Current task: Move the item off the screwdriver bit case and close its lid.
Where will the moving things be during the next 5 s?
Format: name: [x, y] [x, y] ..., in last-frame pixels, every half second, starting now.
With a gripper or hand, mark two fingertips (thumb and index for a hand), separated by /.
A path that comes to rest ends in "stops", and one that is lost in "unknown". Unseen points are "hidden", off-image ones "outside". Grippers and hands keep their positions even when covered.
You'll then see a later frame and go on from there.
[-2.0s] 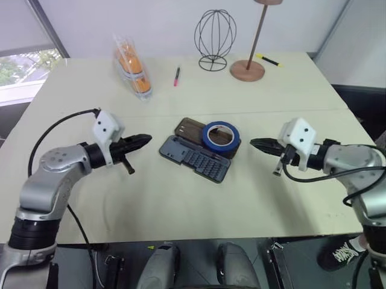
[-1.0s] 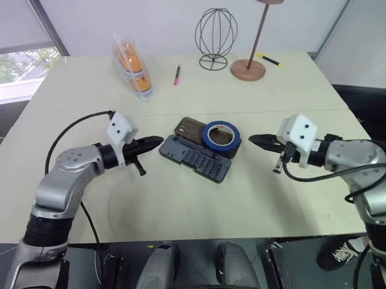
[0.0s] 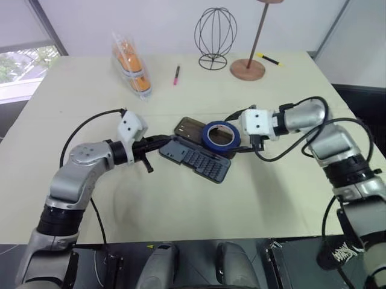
blue tape roll: [221, 137] [221, 137] [221, 137] [221, 137] [221, 136] [219, 135] [241, 109] [291, 88] [314, 114] [314, 125] [314, 125]
right gripper: [224, 120]/[222, 150] [219, 128]/[221, 155] [218, 132]/[222, 157] [217, 131]/[222, 157] [220, 134]/[225, 155] [225, 143]/[227, 148] [244, 120]/[244, 125] [283, 100]/[282, 105] [300, 118]/[299, 126] [300, 118]/[300, 132] [227, 125]/[227, 127]

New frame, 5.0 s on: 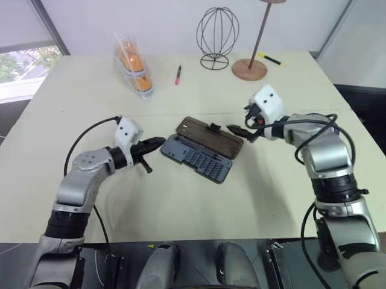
screwdriver bit case with translucent lid: [201, 149] [201, 149] [201, 149] [196, 155] [191, 160] [187, 165] stops
left gripper: [166, 138]/[166, 140] [165, 138]/[165, 140] [165, 137]/[165, 139] [166, 137]/[166, 139] [167, 136]/[167, 138] [167, 141]/[167, 143] [167, 146]/[167, 148] [167, 146]/[167, 148] [165, 154]/[165, 156] [164, 164]/[164, 166] [165, 173]/[165, 175]
right gripper: [227, 125]/[227, 127] [222, 141]/[223, 143] [221, 140]/[221, 142] [215, 138]/[216, 140] [210, 136]/[210, 137] [204, 135]/[204, 137] [204, 137]/[204, 138] [203, 136]/[203, 138] [203, 135]/[203, 141] [203, 130]/[204, 151] [204, 128]/[205, 150]

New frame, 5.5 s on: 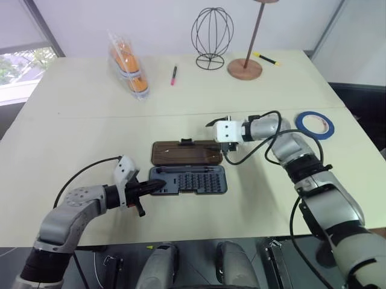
left gripper: [166, 182]/[166, 184] [166, 182]/[166, 184] [166, 183]/[166, 185] [167, 182]/[167, 184] [169, 180]/[169, 182] [170, 179]/[170, 181] [171, 178]/[171, 180] [172, 177]/[172, 179] [172, 179]/[172, 181] stops
right gripper: [206, 126]/[206, 148] [205, 131]/[206, 145] [205, 138]/[206, 142] [206, 140]/[207, 143] [208, 141]/[209, 144] [206, 140]/[207, 143] [203, 127]/[203, 131] [208, 129]/[207, 133] [206, 140]/[207, 144] [204, 141]/[204, 144] [202, 141]/[202, 144]

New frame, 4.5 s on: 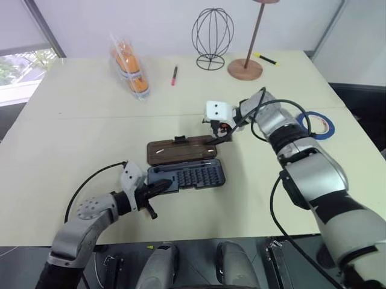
left gripper: [172, 181]/[172, 182] [171, 181]/[171, 182] [168, 181]/[168, 183] [168, 181]/[168, 183] [173, 176]/[173, 177] [173, 175]/[173, 177] [165, 178]/[165, 180] [161, 181]/[161, 182] [159, 184]/[159, 186] [157, 182]/[158, 184] [157, 180]/[157, 182]
right gripper: [204, 141]/[204, 144] [202, 141]/[202, 144] [201, 141]/[202, 144] [204, 135]/[205, 138] [207, 122]/[208, 125] [204, 125]/[205, 127] [186, 140]/[188, 142] [189, 140]/[189, 142] [194, 139]/[195, 141] [196, 141]/[198, 145] [197, 142]/[200, 146]

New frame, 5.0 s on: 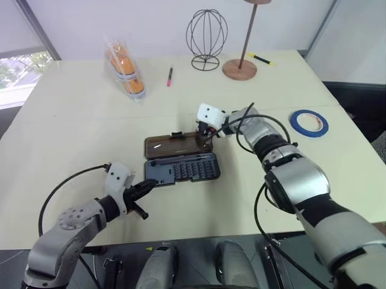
screwdriver bit case with translucent lid: [180, 159] [182, 159] [182, 158] [182, 157] [185, 162] [192, 175] [197, 176] [201, 176] stops
left gripper: [157, 180]/[157, 182] [154, 186]/[155, 188] [156, 186]/[157, 188] [157, 186]/[158, 188] [159, 184]/[160, 186] [159, 184]/[160, 185] [156, 178]/[156, 180] [151, 169]/[151, 171] [152, 164]/[152, 166] [161, 171]/[161, 172] [176, 178]/[176, 180]
right gripper: [197, 142]/[200, 146] [199, 142]/[202, 146] [199, 137]/[202, 141] [200, 132]/[201, 135] [201, 134]/[202, 137] [205, 145]/[206, 148] [212, 149]/[213, 152] [219, 152]/[220, 155] [220, 154]/[221, 157] [219, 147]/[219, 150] [217, 138]/[217, 141]
human hand: outside outside outside outside outside outside outside [375, 94]/[369, 92] [369, 99]/[356, 95] [360, 103]/[333, 95] [365, 112]/[335, 99]

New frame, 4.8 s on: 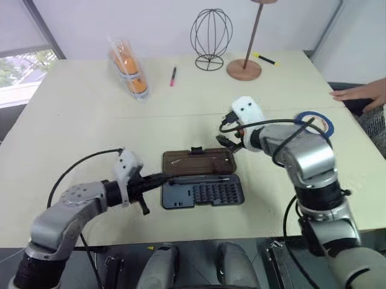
screwdriver bit case with translucent lid: [201, 178] [202, 178] [203, 178] [202, 177] [200, 176] [201, 174] [201, 173] [199, 174] [195, 177] [192, 179] [192, 179]
left gripper: [173, 175]/[173, 177] [180, 183]/[180, 185] [188, 191]/[188, 193] [188, 190]/[188, 192] [187, 189]/[187, 191] [186, 187]/[186, 189] [186, 186]/[186, 188] [177, 172]/[177, 174] [167, 156]/[167, 158] [161, 148]/[161, 149] [170, 153]/[170, 155]
right gripper: [216, 136]/[217, 138] [219, 141]/[219, 144] [221, 147]/[221, 150] [220, 148]/[220, 150] [219, 145]/[220, 148] [223, 142]/[223, 144] [228, 139]/[228, 141] [226, 141]/[226, 144] [223, 144]/[223, 146] [220, 146]/[220, 148] [223, 142]/[222, 155]
human hand: [364, 111]/[334, 98] [367, 113]/[335, 99] [370, 115]/[337, 100] [369, 116]/[334, 99] [367, 117]/[333, 99] [368, 118]/[333, 100] [369, 120]/[334, 100] stops

